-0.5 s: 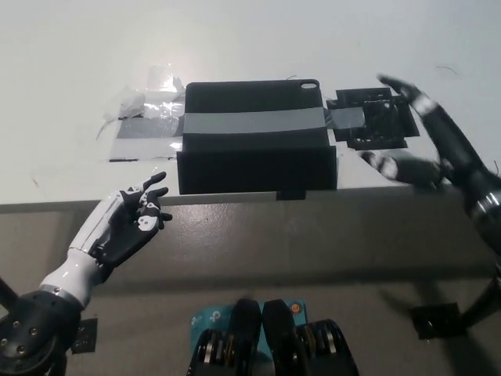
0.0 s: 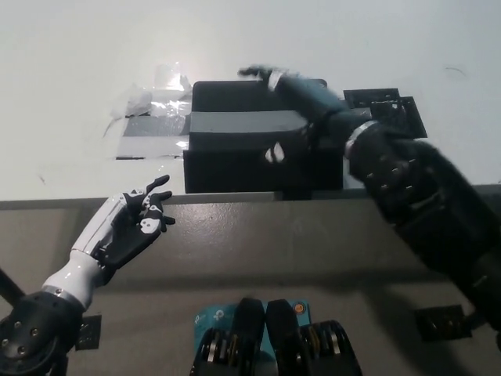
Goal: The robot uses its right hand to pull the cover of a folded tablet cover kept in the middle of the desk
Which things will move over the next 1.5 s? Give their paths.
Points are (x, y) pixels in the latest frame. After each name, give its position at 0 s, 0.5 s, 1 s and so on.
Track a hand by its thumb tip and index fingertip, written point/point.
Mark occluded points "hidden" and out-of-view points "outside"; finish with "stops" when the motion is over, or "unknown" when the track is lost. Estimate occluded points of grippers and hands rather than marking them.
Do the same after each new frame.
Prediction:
black tablet cover: (262, 136) (260, 136) (260, 136) (260, 164)
left hand: (170, 194)/(168, 177) (171, 193)/(169, 177) (171, 181)/(170, 166) (169, 172)/(168, 156)
right hand: (268, 157)/(240, 73) (287, 211)/(264, 146) (285, 211)/(261, 146) (266, 221)/(261, 150)

